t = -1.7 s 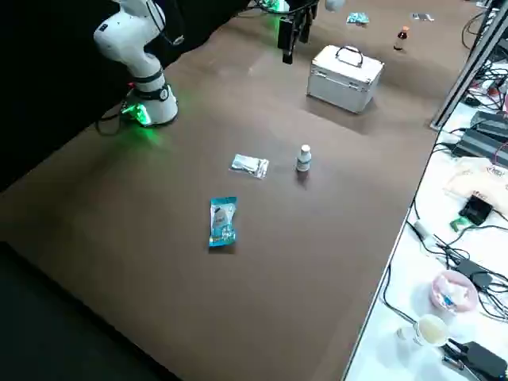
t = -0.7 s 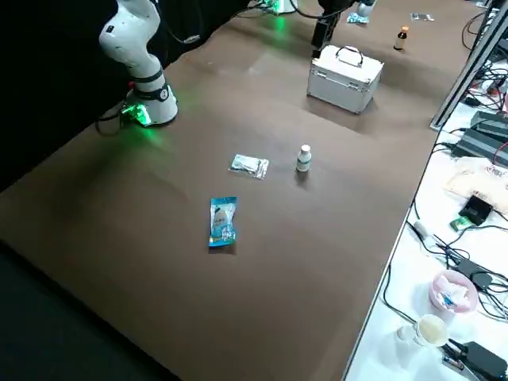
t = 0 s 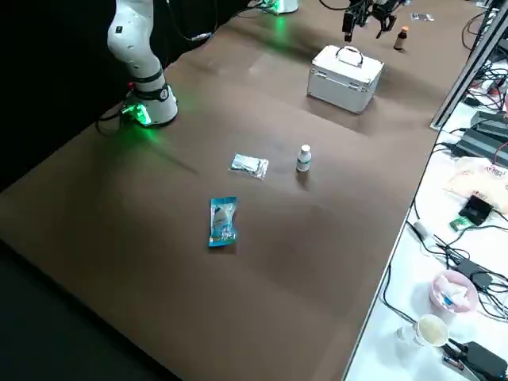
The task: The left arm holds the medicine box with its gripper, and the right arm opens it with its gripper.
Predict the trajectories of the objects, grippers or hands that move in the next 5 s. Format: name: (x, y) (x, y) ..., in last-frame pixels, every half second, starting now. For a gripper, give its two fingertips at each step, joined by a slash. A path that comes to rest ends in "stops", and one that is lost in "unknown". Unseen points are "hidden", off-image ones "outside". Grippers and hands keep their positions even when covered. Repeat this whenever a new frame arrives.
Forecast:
black two-finger gripper: (348, 41)/(378, 37) (346, 47)/(376, 44) (345, 53)/(374, 51) (344, 58)/(372, 58) (346, 60)/(363, 53) (346, 60)/(359, 51) (347, 60)/(356, 50) (347, 58)/(353, 51) (347, 55)/(350, 52) stops

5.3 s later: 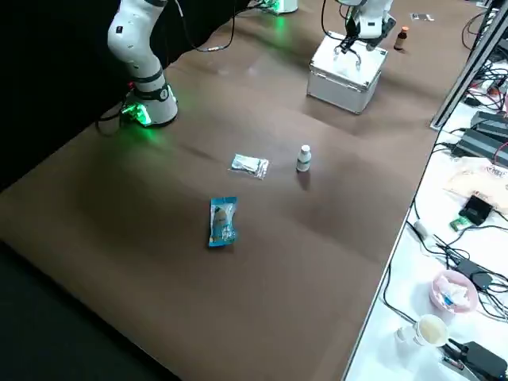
black two-finger gripper: (344, 52)/(347, 50) (340, 57)/(344, 55) (336, 62)/(340, 60) (334, 67)/(338, 64) (333, 72)/(337, 69) (332, 80)/(337, 69) (325, 91)/(334, 73) (307, 87)/(321, 65) (292, 74)/(308, 51) (287, 64)/(304, 43) (283, 67)/(301, 46)

